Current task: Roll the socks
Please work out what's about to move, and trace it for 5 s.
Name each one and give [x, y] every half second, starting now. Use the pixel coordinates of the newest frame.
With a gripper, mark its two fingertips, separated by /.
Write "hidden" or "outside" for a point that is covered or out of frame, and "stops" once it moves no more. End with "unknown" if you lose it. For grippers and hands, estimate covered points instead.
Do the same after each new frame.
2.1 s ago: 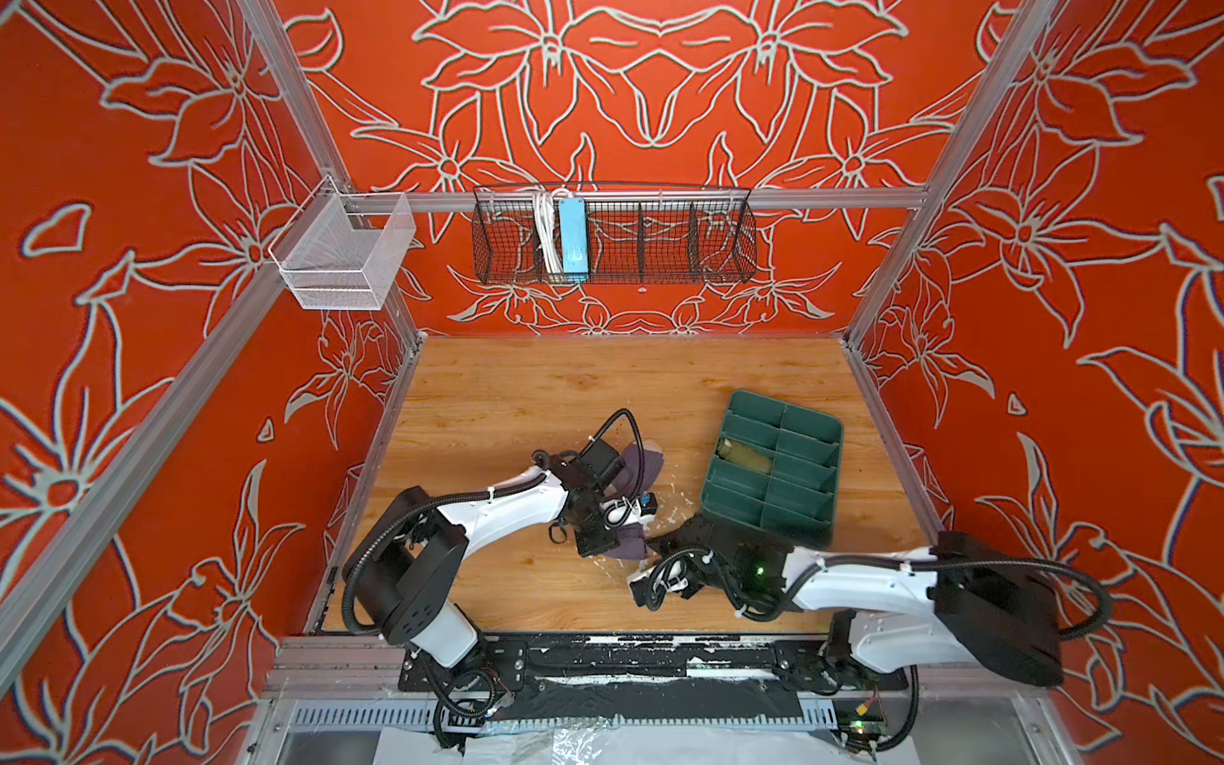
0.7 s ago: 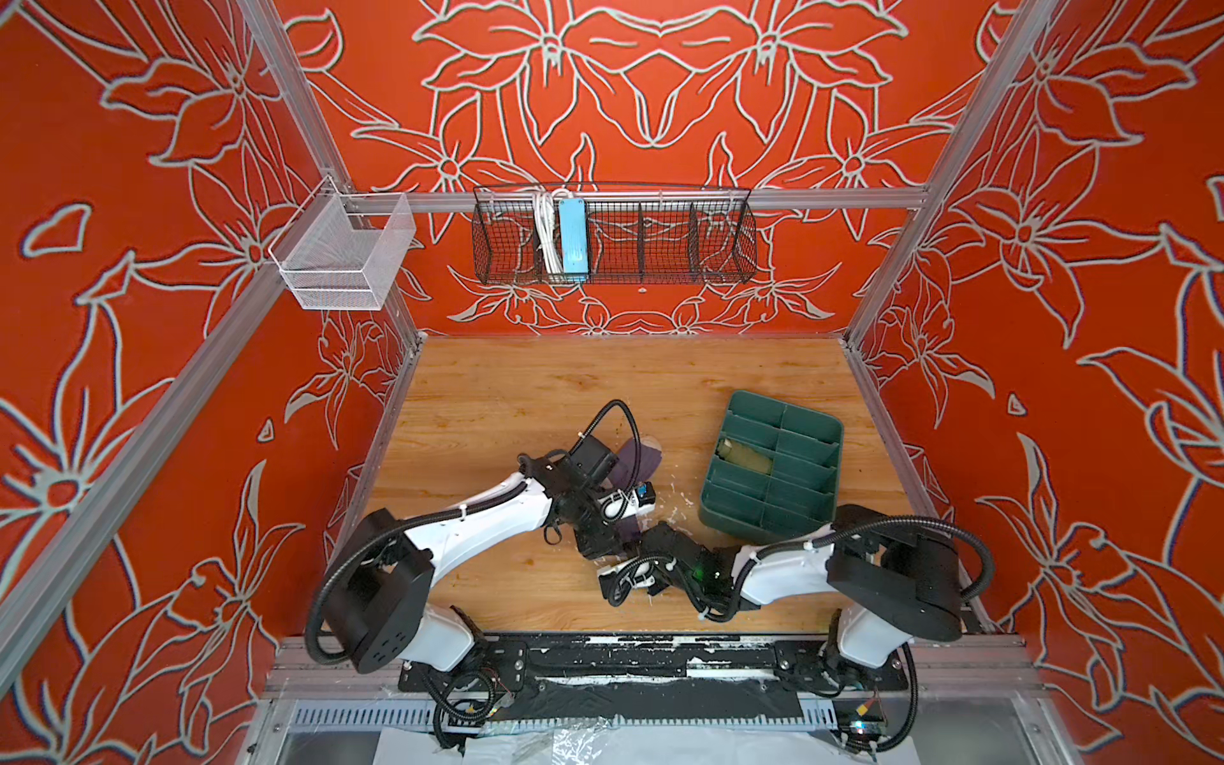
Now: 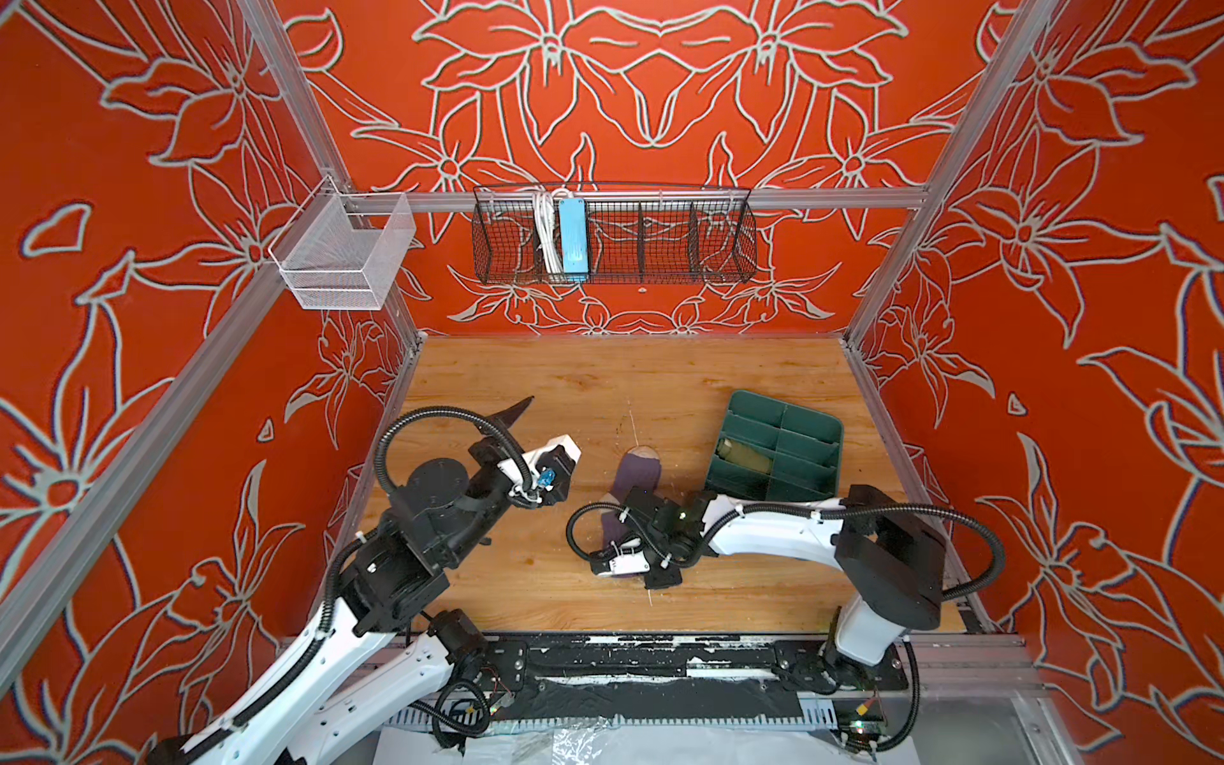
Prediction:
purple sock: [629, 503] [633, 518] [637, 520] [638, 520] [640, 520] [649, 522] [652, 522] [652, 525] [652, 528] [652, 531] [647, 544]
left gripper: [534, 396]/[549, 465] [595, 484]/[581, 549] [629, 552]/[635, 578] [640, 548]/[652, 563] [647, 546]/[663, 555] [640, 563]/[657, 566] [631, 566]/[647, 563] [624, 557]/[640, 552] [618, 545]/[635, 539] [611, 534]/[630, 527] [578, 491]/[587, 527]
right gripper: [616, 547]/[633, 557] [641, 566]/[656, 568] [643, 560]/[660, 562] [643, 554]/[660, 556] [650, 548]/[667, 551] [690, 540]/[707, 554] [729, 501]/[744, 561] [712, 511]/[725, 567] [682, 534]/[692, 573] [652, 556]/[659, 578] [645, 576]/[658, 584]

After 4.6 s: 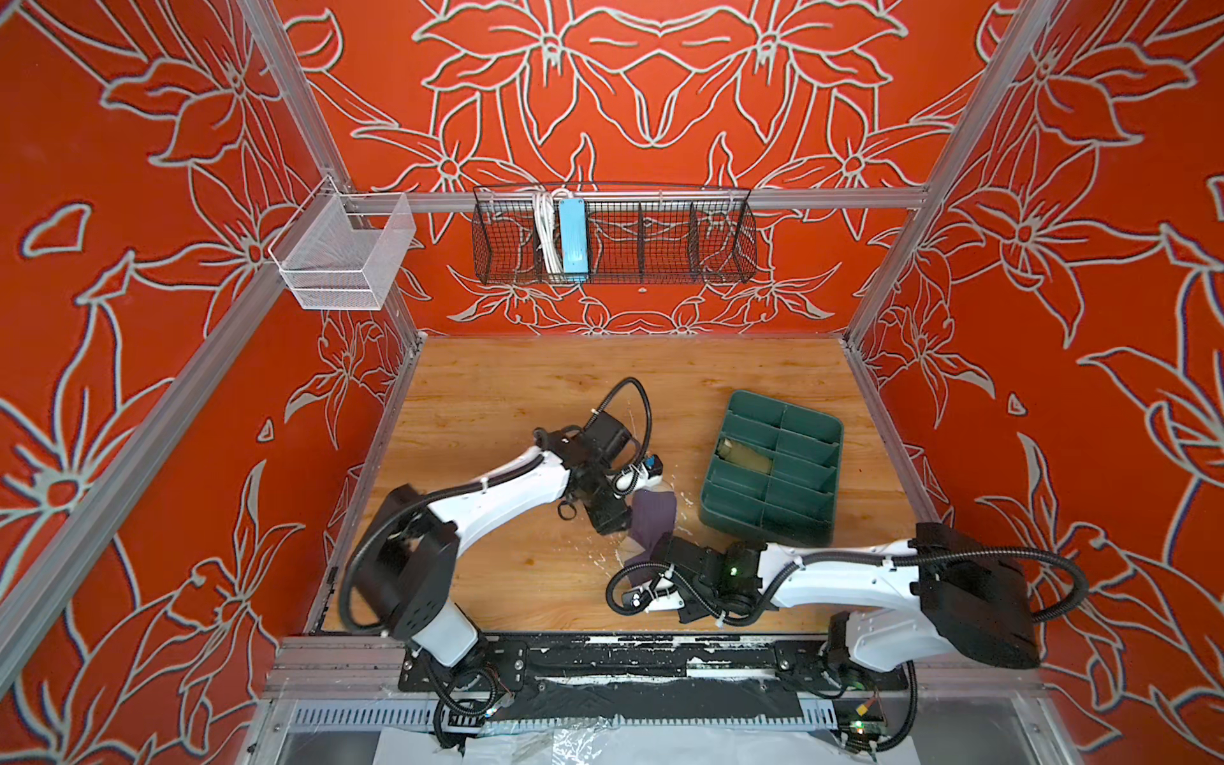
left gripper: [610, 532]/[629, 524] [570, 481]/[576, 528] [598, 514]/[606, 566] [639, 573]/[649, 600] [647, 575]/[663, 588] [650, 570]/[667, 579] [656, 565]/[674, 573] [666, 562]/[683, 569] [671, 562]/[688, 568] [667, 566]/[685, 572] [646, 583]/[664, 579]
right gripper: [646, 560]/[652, 579] [645, 579]/[659, 585] [649, 581]/[666, 583] [652, 576]/[669, 578] [650, 573]/[668, 574] [650, 567]/[667, 569] [653, 560]/[670, 562] [668, 553]/[686, 555] [694, 549]/[712, 553] [732, 505]/[746, 555] [803, 457]/[784, 516]

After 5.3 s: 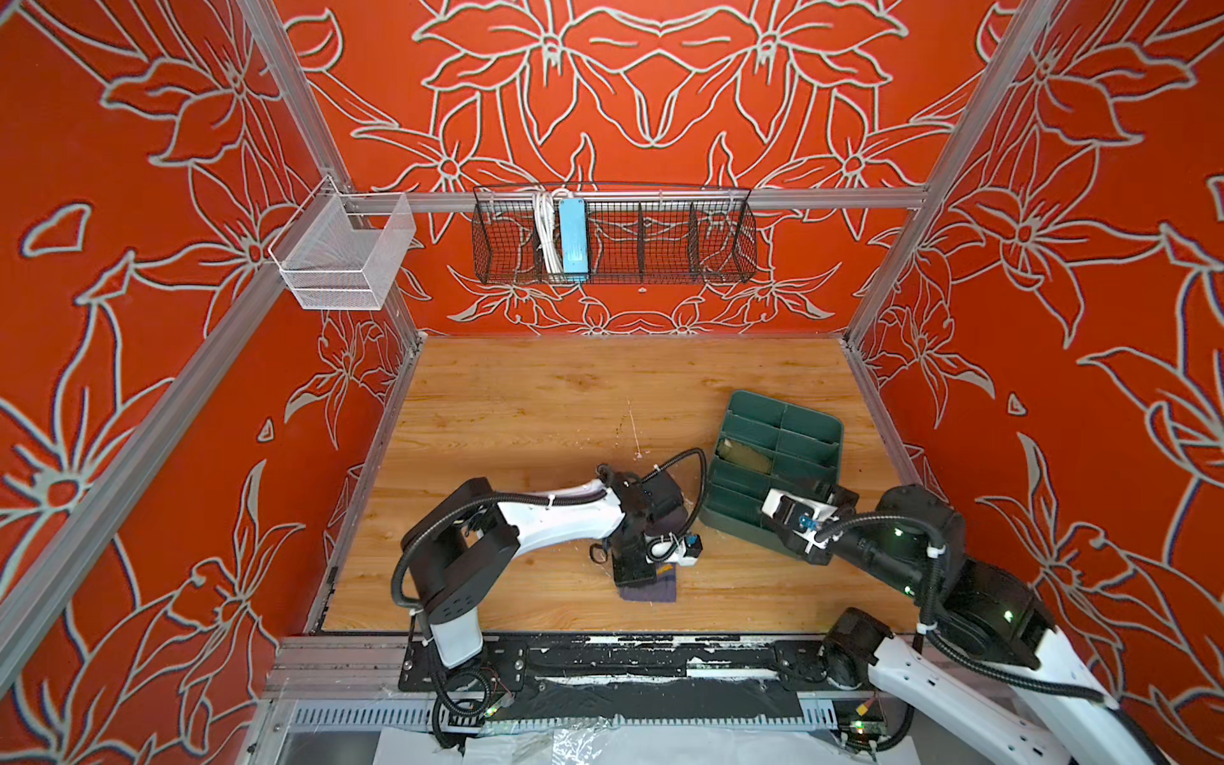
left gripper: [631, 581]/[648, 578] [637, 585]/[652, 579] [631, 580]/[647, 575] [626, 576]/[643, 571] [620, 570]/[637, 566] [596, 526]/[602, 553] [573, 481]/[567, 540] [628, 541]/[625, 583] [650, 584]/[663, 598] [646, 584]/[665, 588] [645, 583]/[664, 585]
right gripper: [822, 482]/[809, 547] [715, 555]/[738, 601] [689, 561]/[706, 597] [662, 567]/[674, 594] [639, 570]/[646, 589] [647, 582]/[659, 591] [656, 594]/[671, 593] [660, 592]/[675, 589] [662, 587]/[677, 585] [665, 583]/[680, 581] [693, 531]/[701, 552]

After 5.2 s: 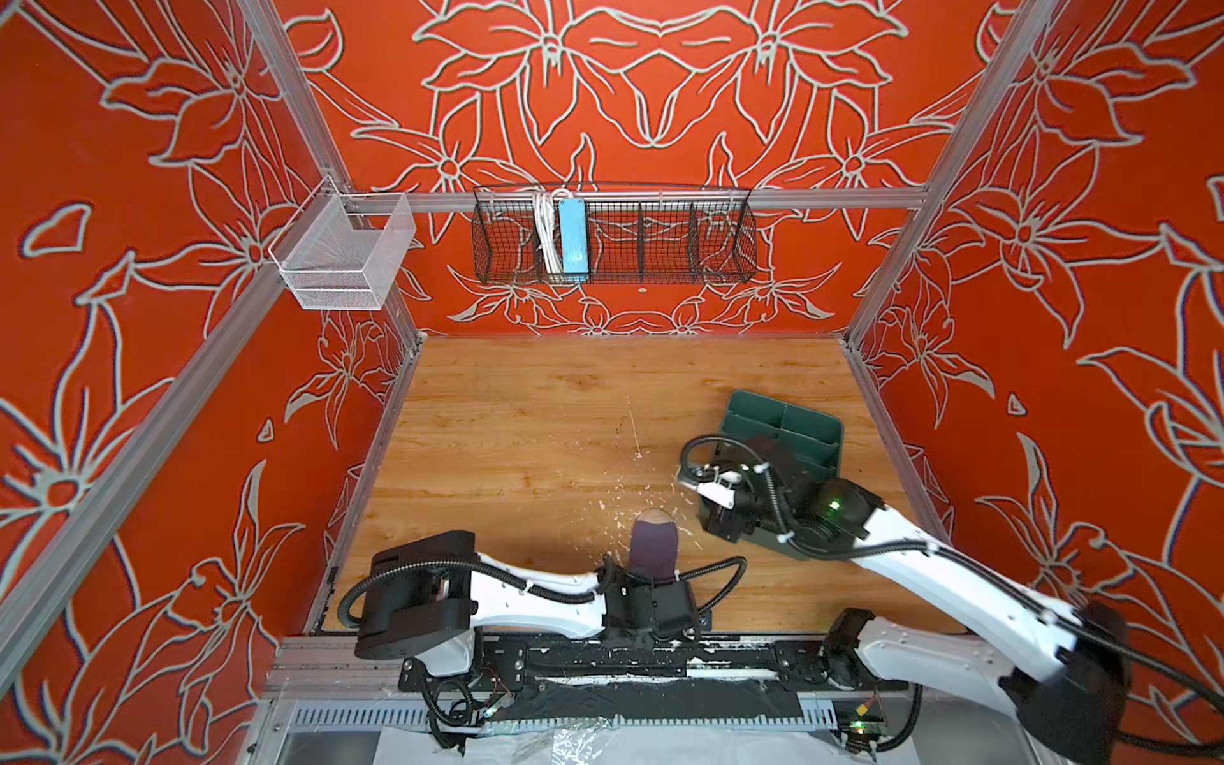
left gripper: [645, 583]/[664, 585] [648, 608]/[665, 604] [650, 612]/[665, 606] [648, 610]/[664, 604] [646, 606]/[662, 601] [637, 578]/[656, 572] [566, 425]/[600, 486] [578, 470]/[587, 545] [616, 547]/[625, 588] [639, 573]/[653, 589] [641, 576]/[660, 583]
right gripper: [710, 497]/[713, 534] [830, 446]/[805, 507] [700, 557]/[690, 595] [679, 583]/[669, 610] [667, 591]/[660, 610] [652, 591]/[646, 608] [635, 576]/[648, 589] [641, 591]/[658, 593] [642, 585]/[660, 587] [644, 580]/[661, 582] [646, 576]/[664, 578]

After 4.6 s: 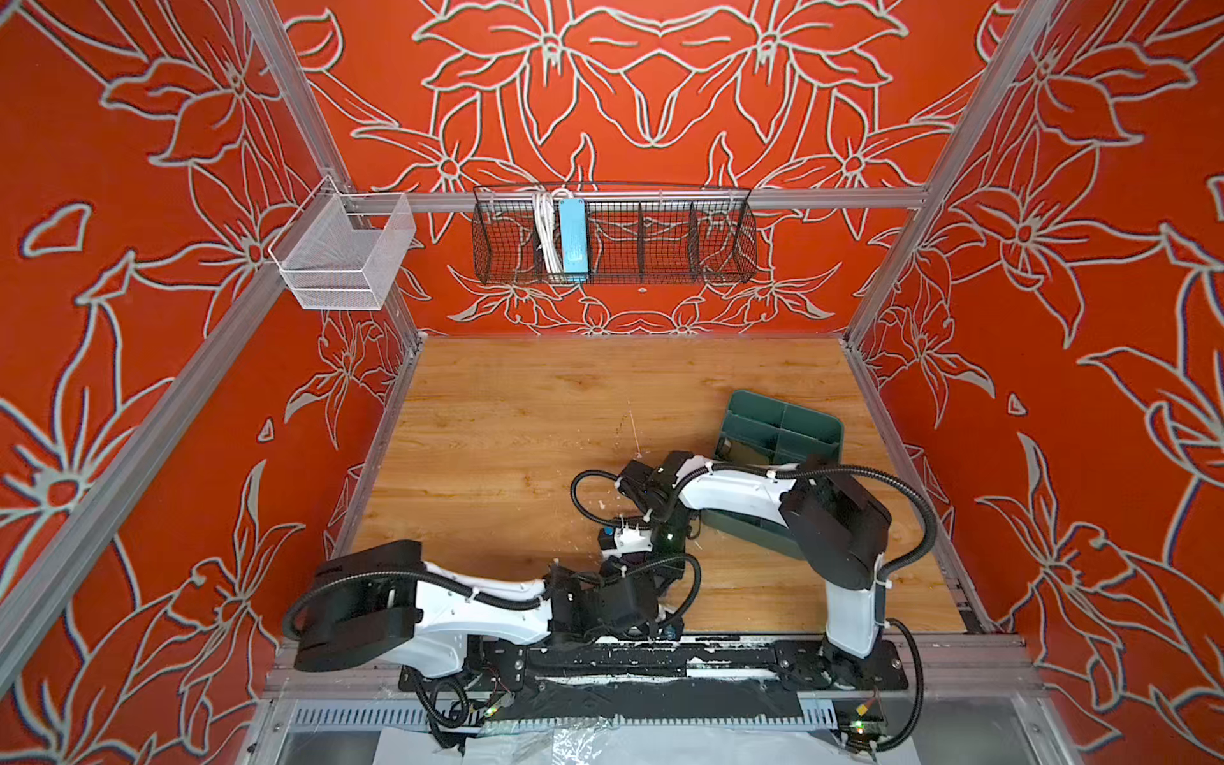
purple sock: [637, 568] [641, 561] [655, 549] [669, 547] [667, 550] [665, 553] hidden hidden hidden [638, 581] [641, 579]
left gripper: [643, 576]/[658, 587] [642, 573]/[661, 580] [649, 565]/[667, 567] [652, 568]/[673, 561] [651, 568]/[670, 559] [650, 568]/[667, 558] [642, 571]/[660, 561] [621, 572]/[642, 558] [575, 529]/[597, 521] [544, 444]/[541, 519] [614, 552]/[613, 598]
right gripper: [645, 579]/[662, 581] [655, 570]/[673, 573] [717, 523]/[726, 542] [819, 436]/[787, 500] [739, 495]/[724, 540] [671, 544]/[670, 572] [659, 549]/[659, 574] [643, 558]/[645, 579] [632, 571]/[643, 584] [637, 589]/[652, 589] [635, 588]/[650, 591]

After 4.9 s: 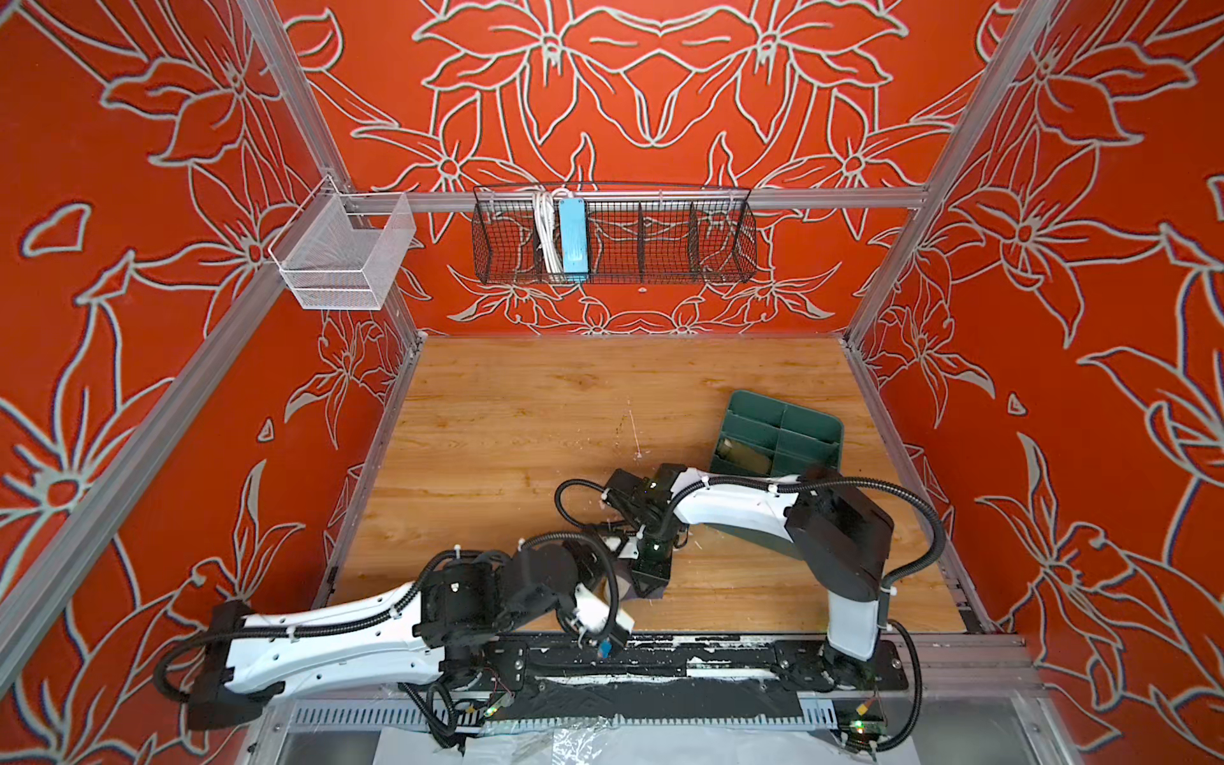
left gripper: [614, 545]/[608, 597] [615, 582]/[634, 601] [620, 557]/[645, 596] [627, 553]/[648, 590] [632, 556]/[650, 581] [640, 561]/[657, 578] [645, 566]/[662, 578] [642, 575]/[660, 579] [639, 587]/[658, 581] stops
right gripper: [637, 589]/[652, 591] [626, 584]/[643, 589] [620, 577]/[638, 584] [623, 573]/[641, 581] [625, 572]/[643, 579] [626, 571]/[644, 579] [633, 568]/[650, 575] [702, 514]/[700, 543] [788, 444]/[759, 501] [738, 506]/[719, 548] [688, 568]/[679, 595]

